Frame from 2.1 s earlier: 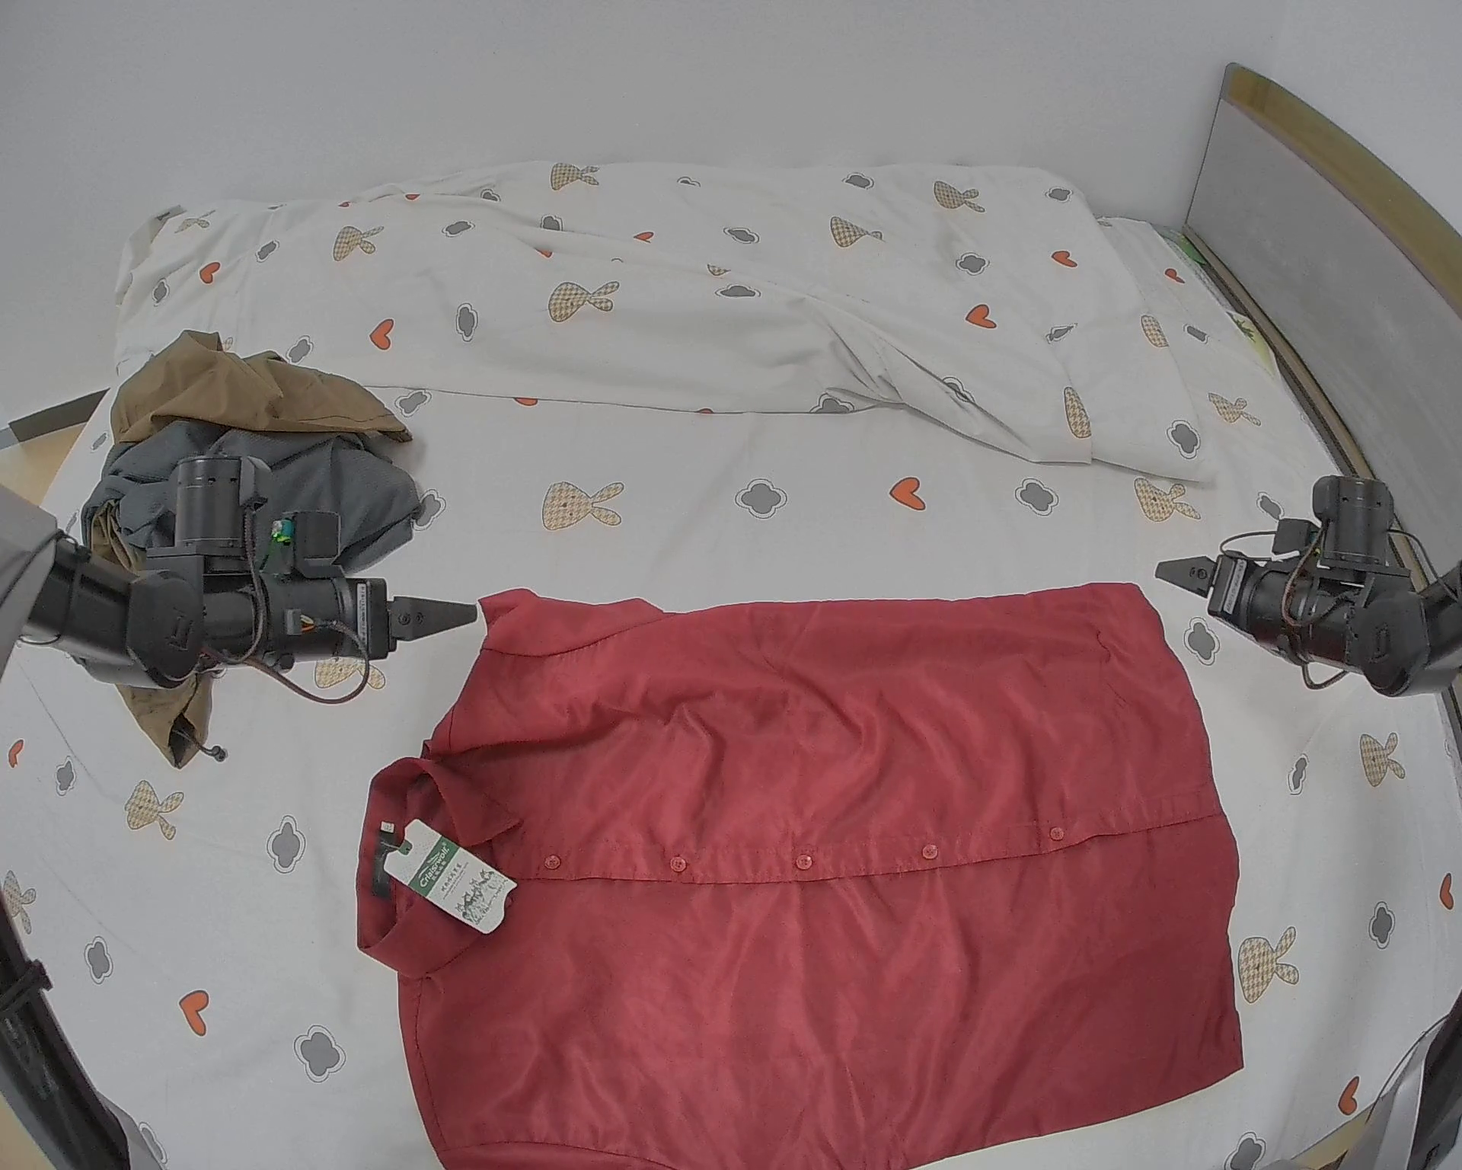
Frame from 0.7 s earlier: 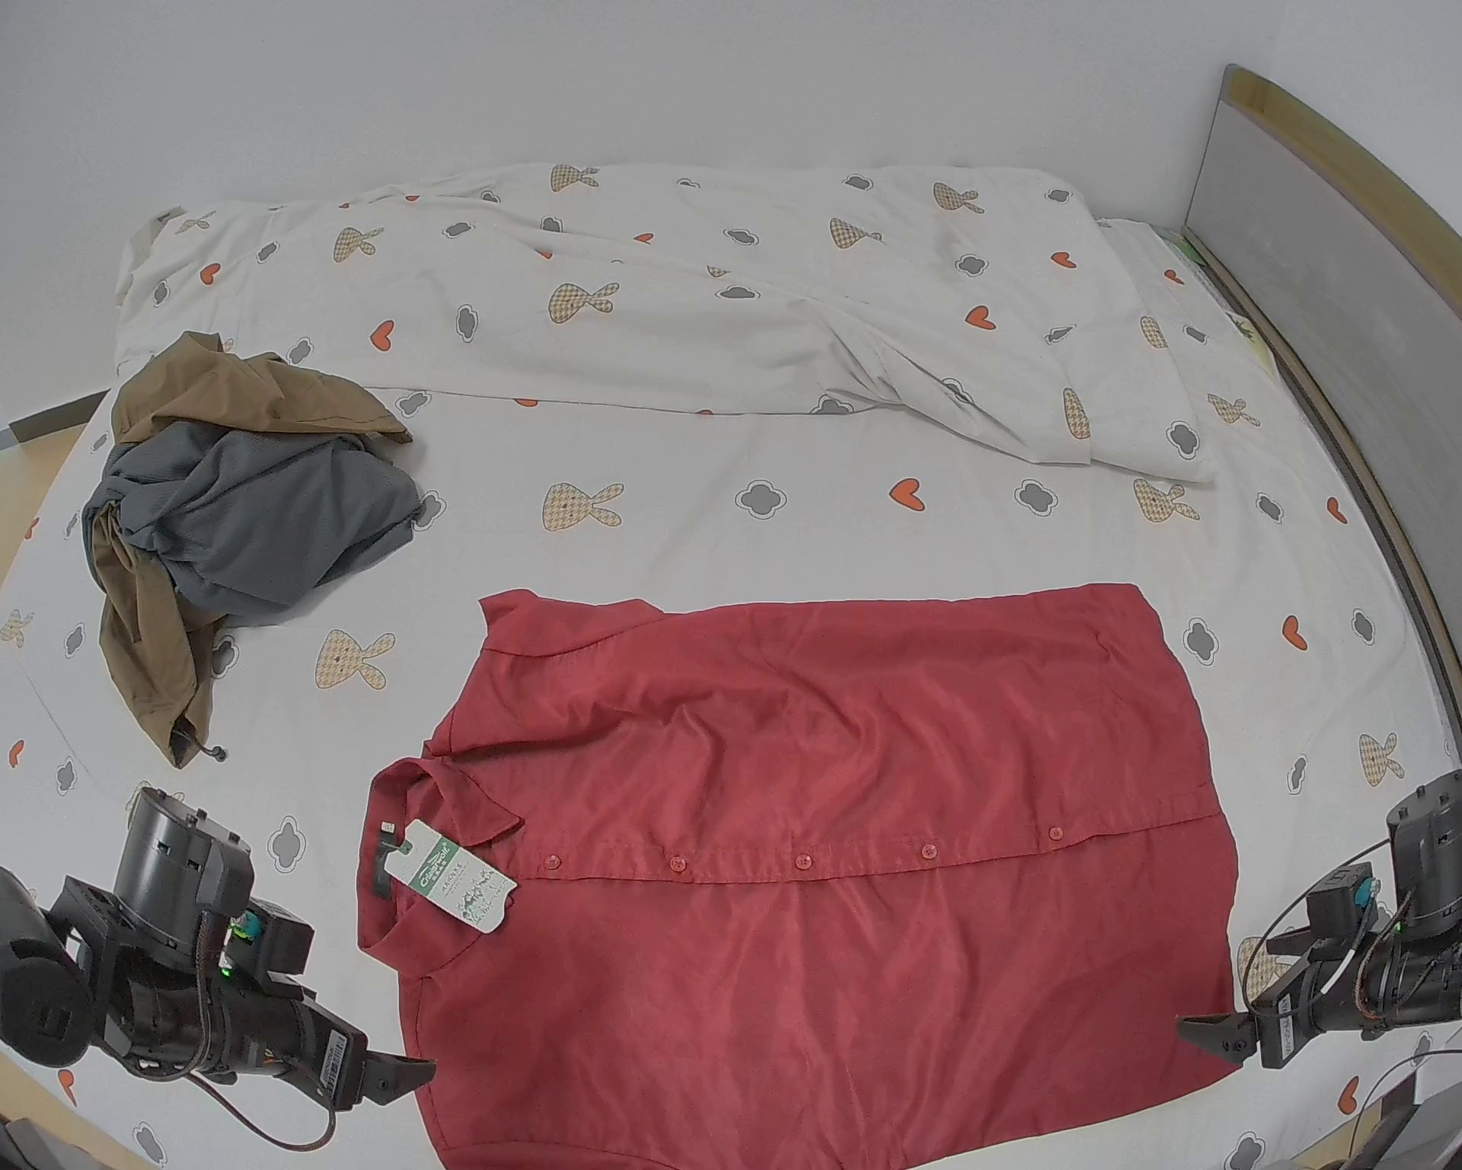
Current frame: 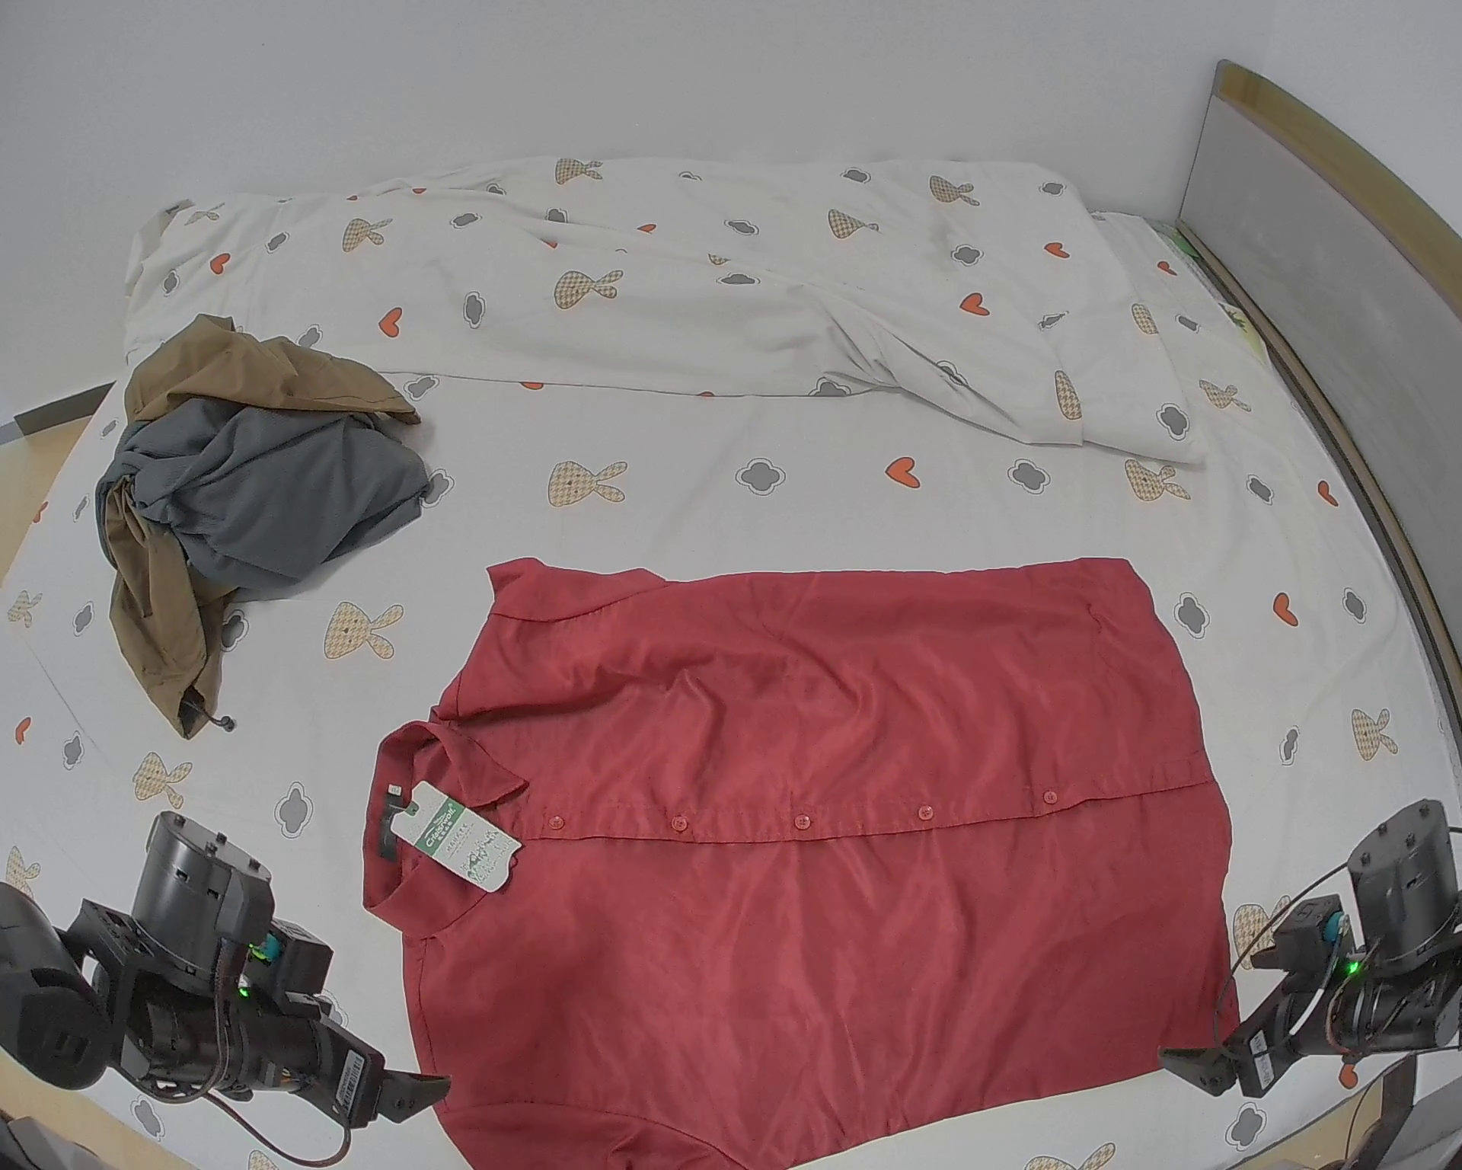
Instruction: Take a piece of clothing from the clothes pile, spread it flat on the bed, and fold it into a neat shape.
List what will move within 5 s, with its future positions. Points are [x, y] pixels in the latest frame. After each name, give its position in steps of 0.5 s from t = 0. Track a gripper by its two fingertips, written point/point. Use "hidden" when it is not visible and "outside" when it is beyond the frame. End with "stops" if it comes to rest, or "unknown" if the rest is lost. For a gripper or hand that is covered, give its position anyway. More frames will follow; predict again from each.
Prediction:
robot's left gripper: [337, 1003]/[448, 1074] [345, 1019]/[455, 1111] [341, 1017]/[453, 1113] [337, 1017]/[450, 1113] [336, 1019]/[448, 1115] [337, 1019]/[449, 1116] [425, 1059]/outside [518, 1125]/outside [537, 1154]/outside outside [566, 1152]/[572, 1157]
robot's right gripper: [1163, 1048]/[1257, 958] [1103, 1107]/[1193, 1001] [1089, 1119]/[1177, 1025] [1100, 1078]/[1193, 993] [1100, 1053]/[1189, 985] [1141, 1019]/[1146, 1015] [1120, 990]/[1127, 986] [1124, 978]/[1131, 975] stops

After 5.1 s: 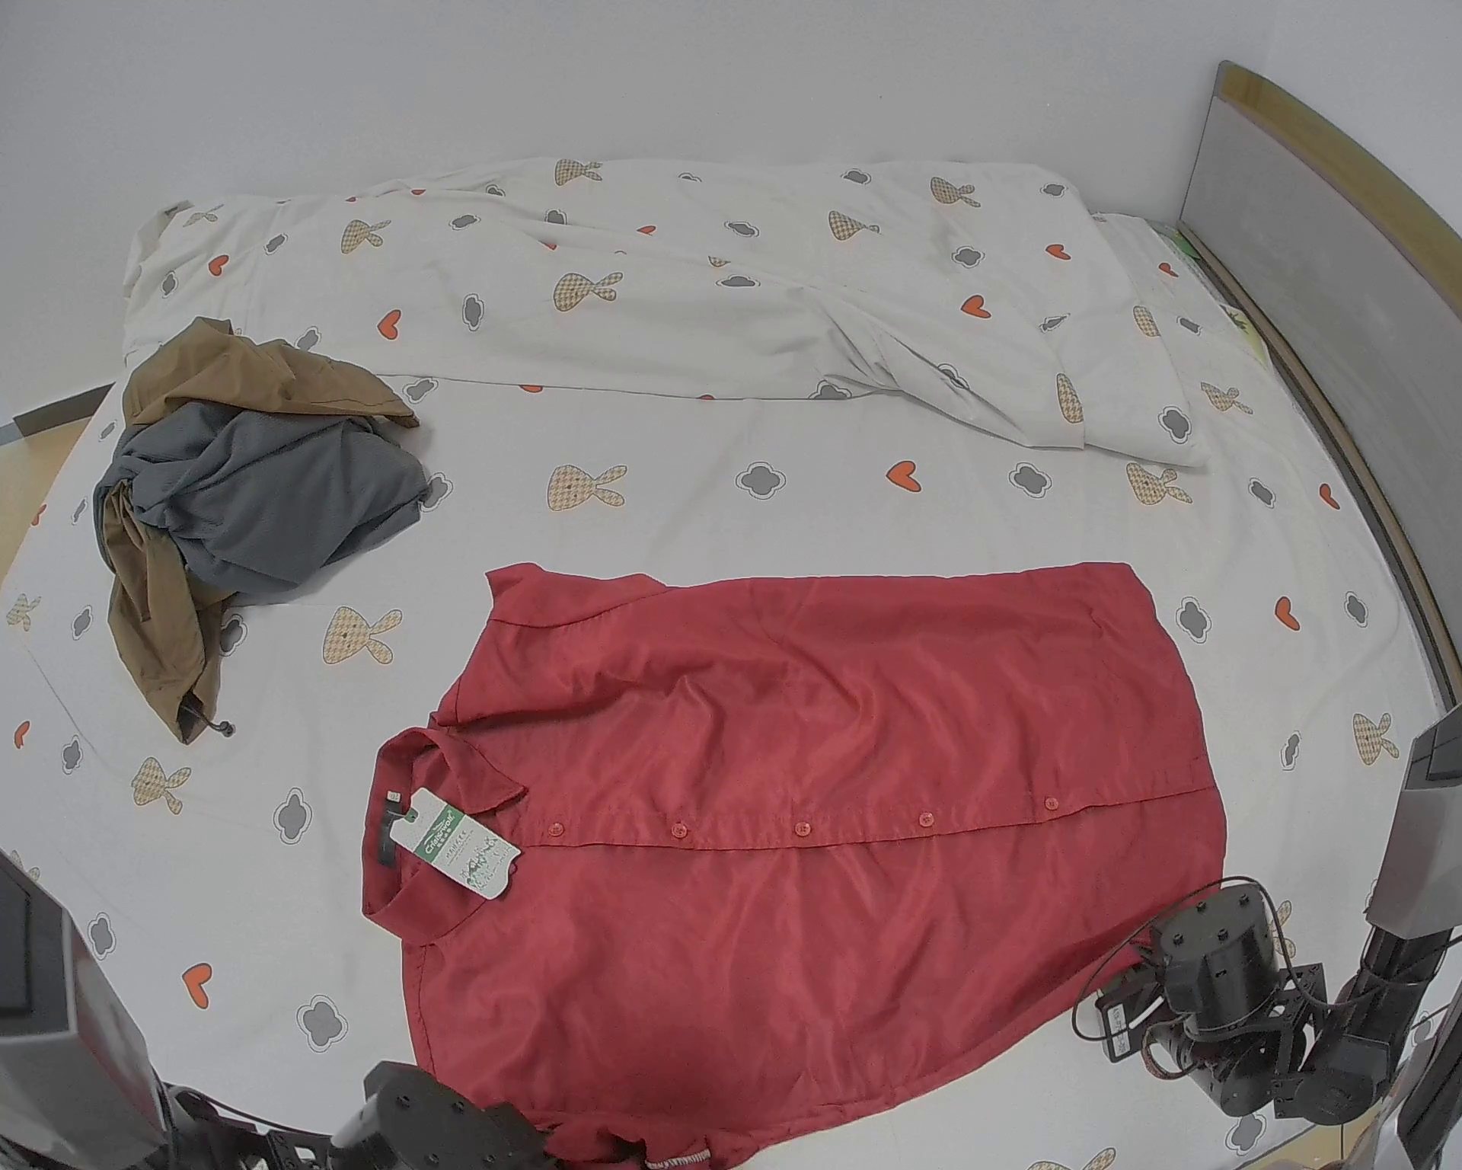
red button-up shirt: [797, 846] [798, 829] [800, 815] [803, 804] stops
robot's left gripper: [558, 1134]/[563, 1140] [517, 1044]/[523, 1050] [517, 971]/[523, 977] [515, 924]/[521, 929] [512, 864]/[518, 869] [511, 830]/[518, 834] [507, 837]/[522, 847] [440, 790]/[558, 862] [418, 772]/[539, 845] [456, 833]/[574, 915] [473, 887]/[584, 973]
robot's right gripper: [1130, 956]/[1136, 953] [1137, 922]/[1144, 919] [1126, 881]/[1133, 879] [1114, 848]/[1121, 846] [1120, 847]/[1126, 844] [1106, 833]/[1113, 831] [1093, 826]/[1108, 821] [1072, 812]/[1184, 781] [1105, 910]/[1212, 859] [1087, 885]/[1196, 837] [1080, 933]/[1187, 874]

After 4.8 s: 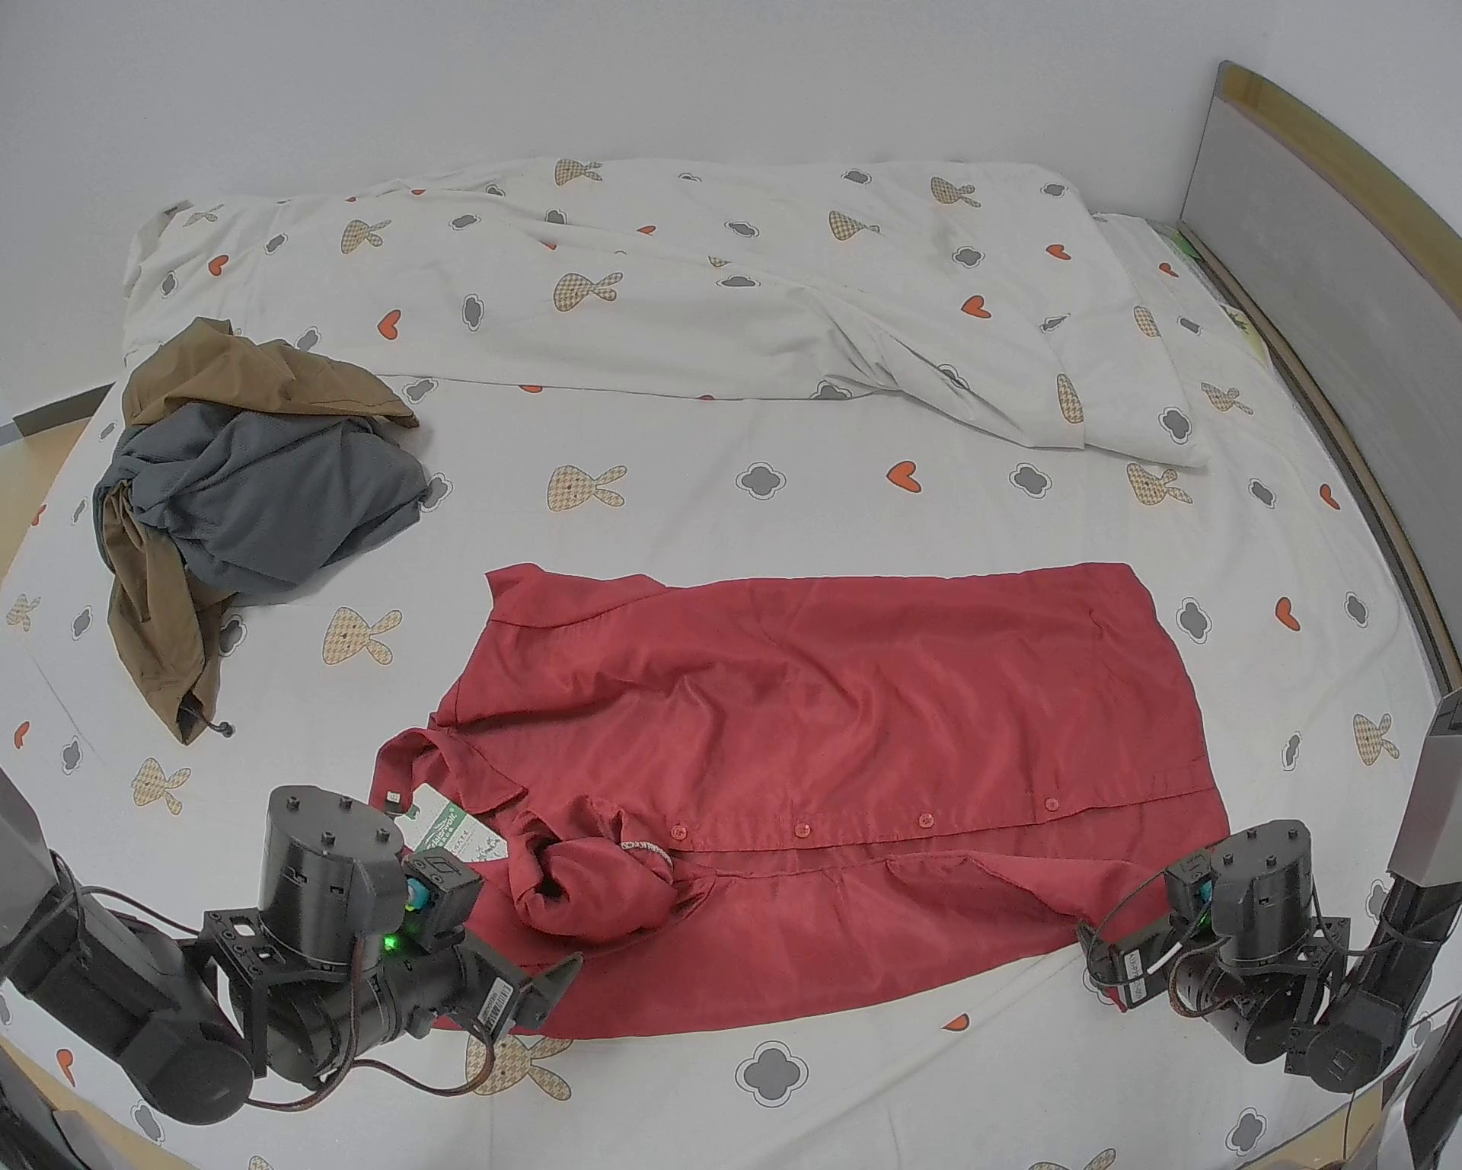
robot's left gripper: [462, 865]/[576, 950] [489, 900]/[596, 986] [487, 907]/[594, 993] [484, 905]/[591, 990] [482, 903]/[589, 987] [482, 901]/[590, 985] [480, 899]/[587, 983] [480, 899]/[587, 983] [472, 895]/[579, 976] [464, 889]/[571, 967] [463, 890]/[569, 967]
robot's right gripper: [1084, 918]/[1191, 863] [1068, 966]/[1173, 901] [1076, 954]/[1178, 892] [1126, 946]/[1184, 910] [1179, 904]/[1186, 900] [1194, 825]/[1200, 822] [1189, 783]/[1195, 781] [1172, 773]/[1221, 757] [1169, 754]/[1267, 732] [1157, 806]/[1235, 803] [1202, 796]/[1207, 796]

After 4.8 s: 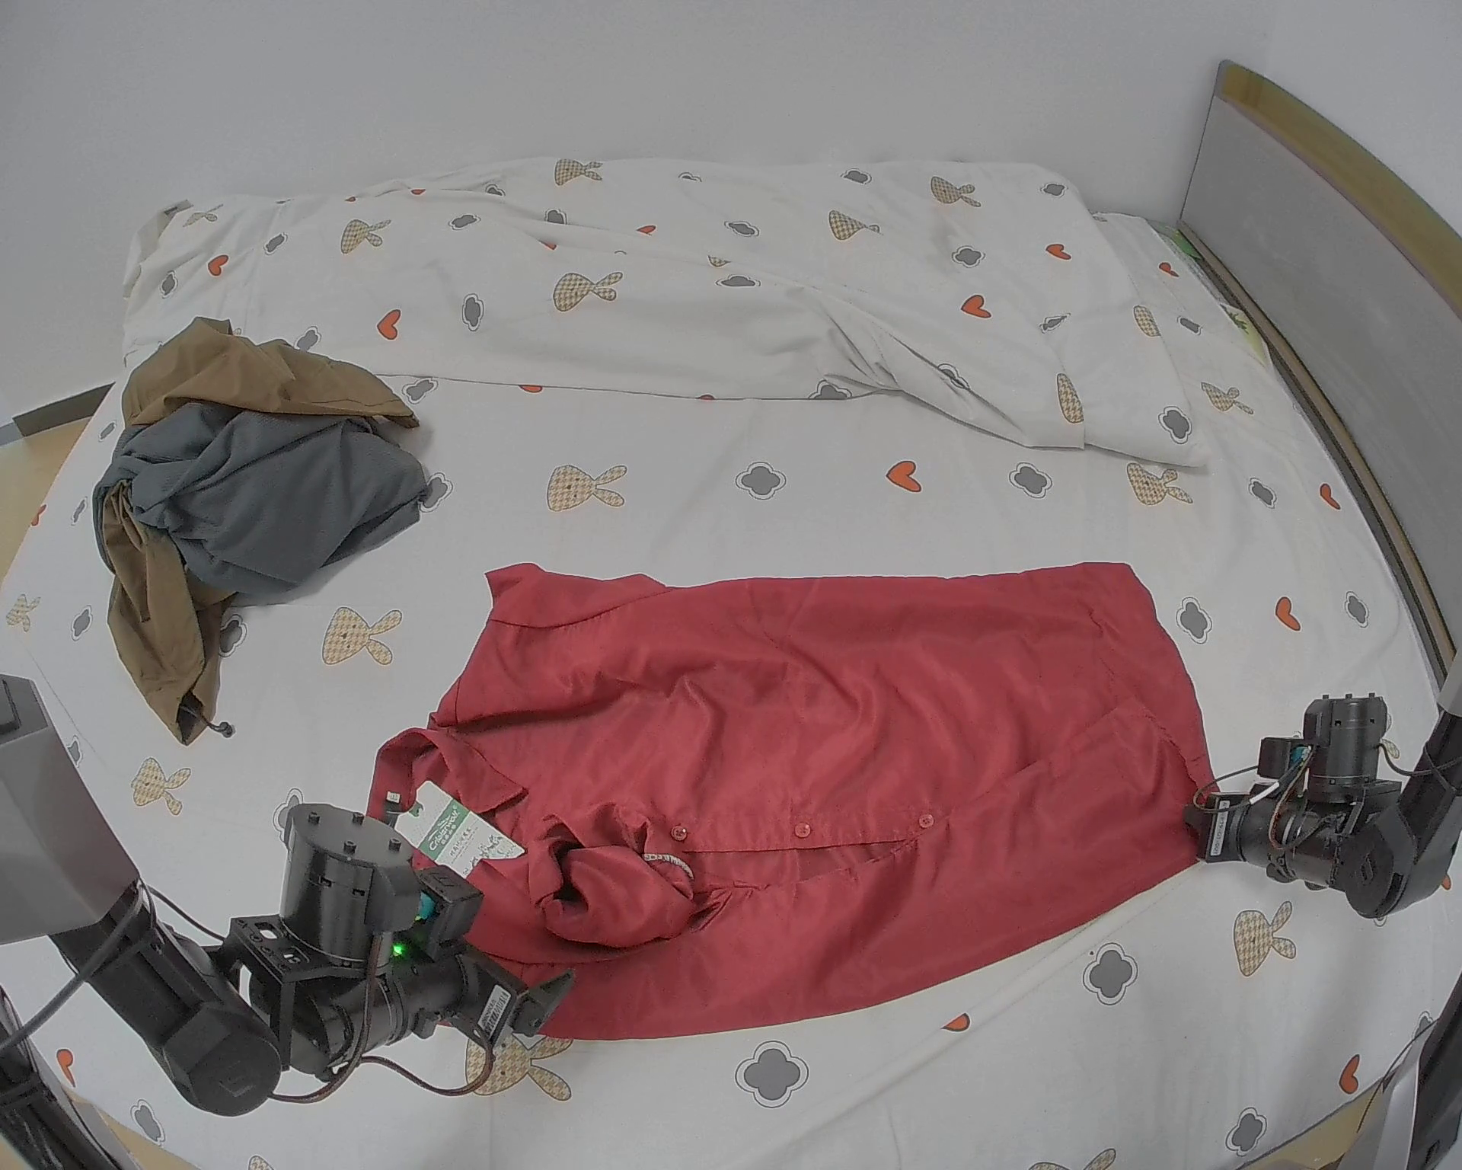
robot's left gripper: [463, 889]/[569, 966] [461, 891]/[567, 967] [439, 892]/[541, 959] [436, 889]/[539, 956] [437, 882]/[540, 949] [436, 883]/[538, 949] [436, 884]/[539, 951] [436, 881]/[539, 948] [429, 856]/[535, 922] [482, 826]/[592, 884] [533, 796]/[642, 840]
robot's right gripper: [1190, 804]/[1206, 803] [1224, 794]/[1229, 794] [1235, 843]/[1239, 843] [1217, 830]/[1292, 834] [1190, 797]/[1254, 811] [1225, 826]/[1229, 827] [1246, 874]/[1250, 874] [1248, 879]/[1252, 880] [1219, 817]/[1291, 825] [1251, 734]/[1320, 750] [1252, 708]/[1321, 727]

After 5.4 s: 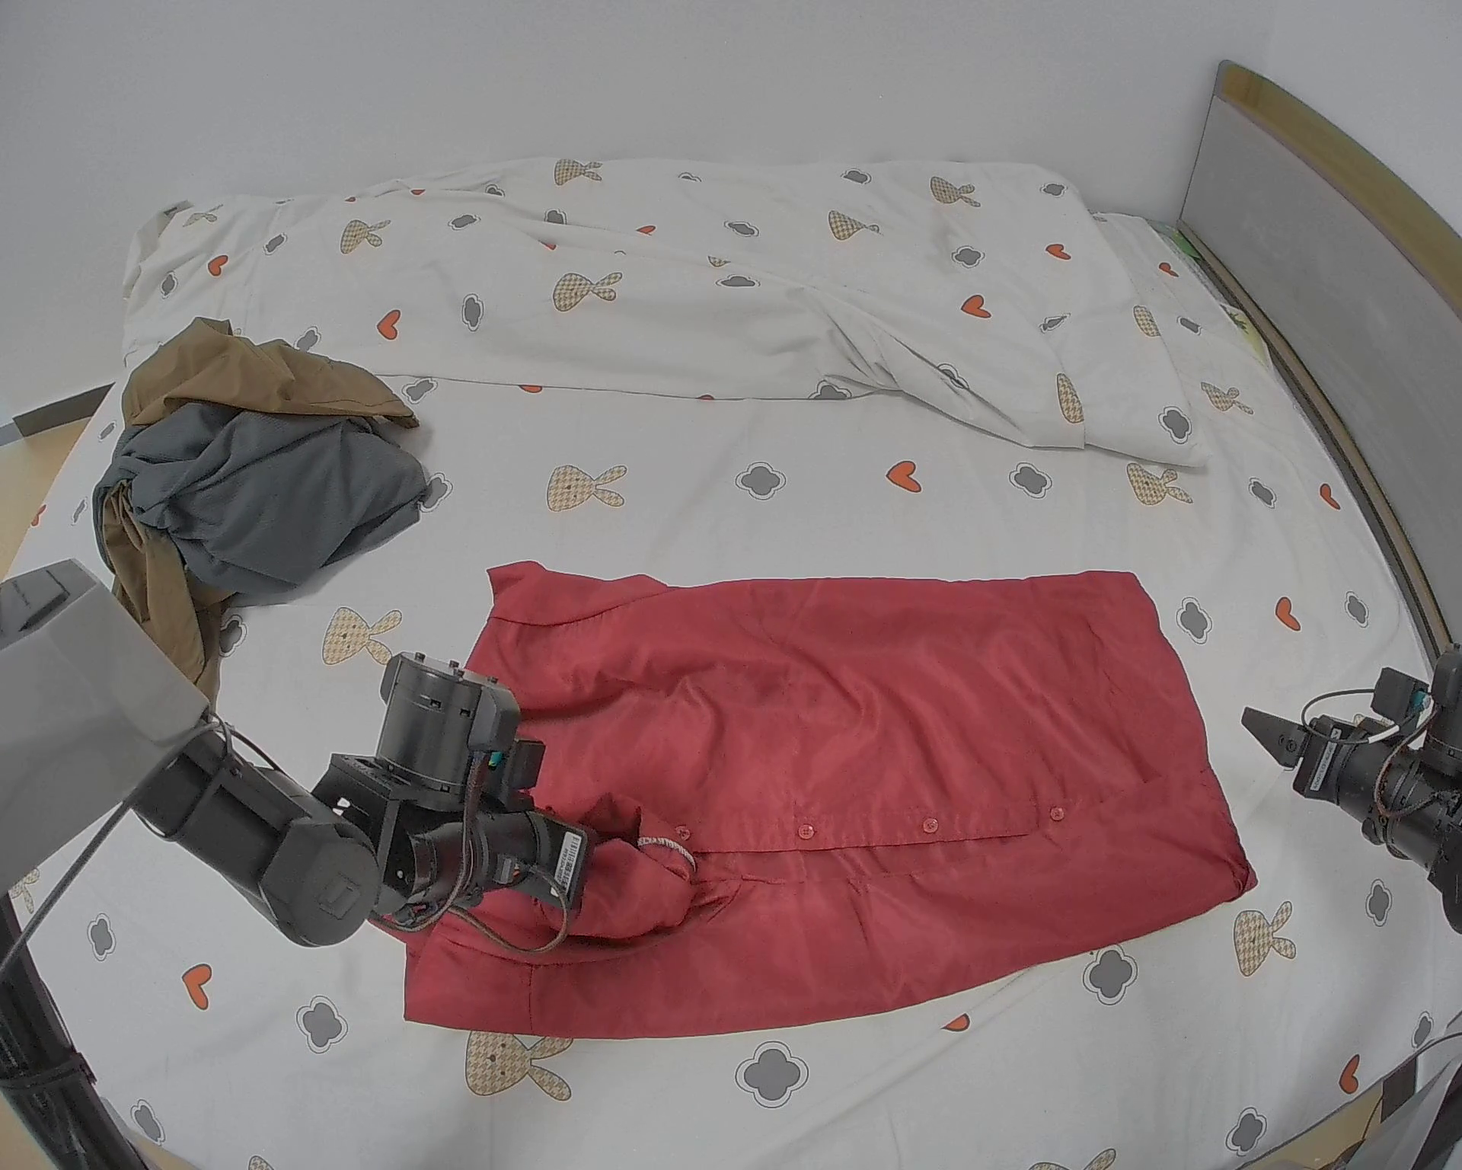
robot's left gripper: [564, 818]/[590, 828] [564, 803]/[570, 805] [531, 796]/[578, 814] [456, 810]/[572, 857] [504, 938]/[609, 989] [492, 996]/[592, 1043] [486, 1006]/[586, 1052] [485, 1008]/[584, 1055] [479, 1012]/[578, 1058] [472, 1025]/[571, 1072] [467, 1013]/[568, 1060]
robot's right gripper: [1251, 710]/[1319, 728] [1243, 717]/[1313, 734] [1239, 720]/[1309, 737] [1162, 775]/[1229, 801] [1114, 835]/[1182, 864] [1124, 799]/[1190, 830] [1173, 763]/[1239, 795] [1125, 783]/[1188, 819] [1115, 817]/[1182, 846] [1160, 794]/[1224, 827] [1214, 753]/[1275, 791]

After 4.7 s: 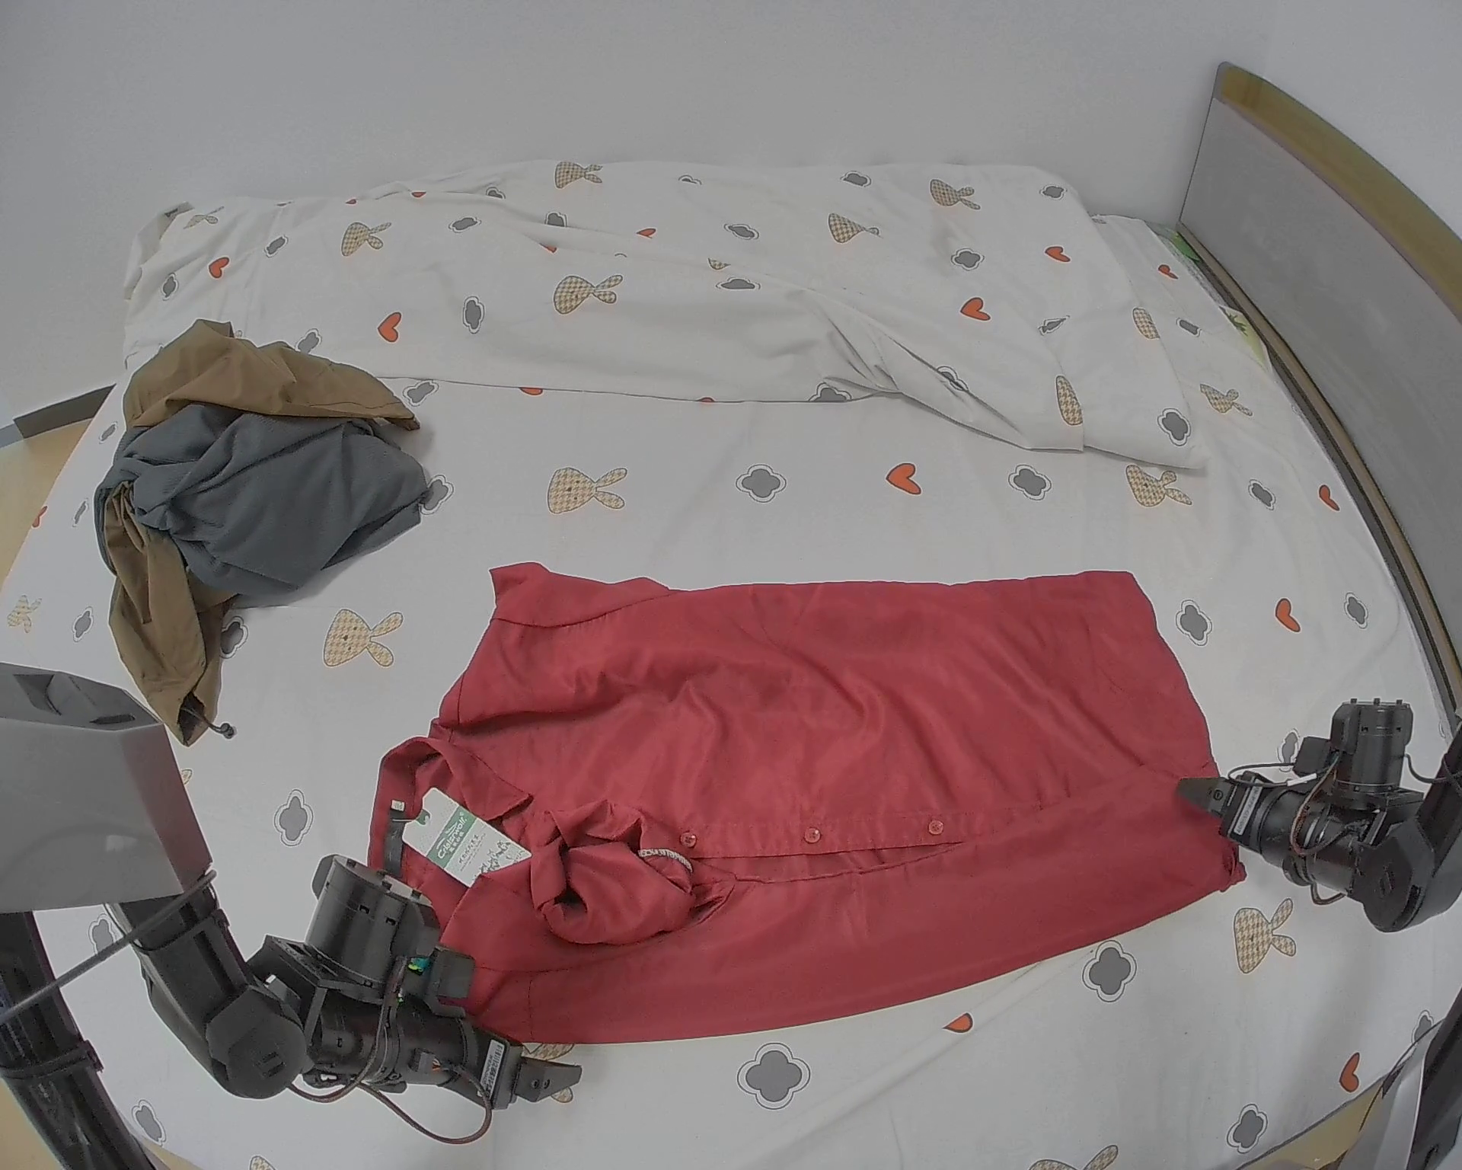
robot's left gripper: [472, 1026]/[571, 1072] [448, 979]/[553, 1030] [371, 840]/[492, 893] [337, 743]/[461, 793] [333, 767]/[454, 817] [336, 778]/[457, 829] [338, 790]/[458, 841] [337, 793]/[457, 845] [337, 802]/[456, 855] [338, 812]/[457, 866] [338, 816]/[457, 870]
robot's right gripper: [1184, 780]/[1247, 815] [1221, 743]/[1282, 782] [1181, 616]/[1264, 635] [1046, 609]/[1143, 569] [1013, 569]/[1110, 553] [1035, 551]/[1122, 583] [1007, 518]/[1079, 584] [1025, 528]/[1093, 595] [1045, 537]/[1107, 606] [1053, 540]/[1110, 611] [1046, 549]/[1103, 619]

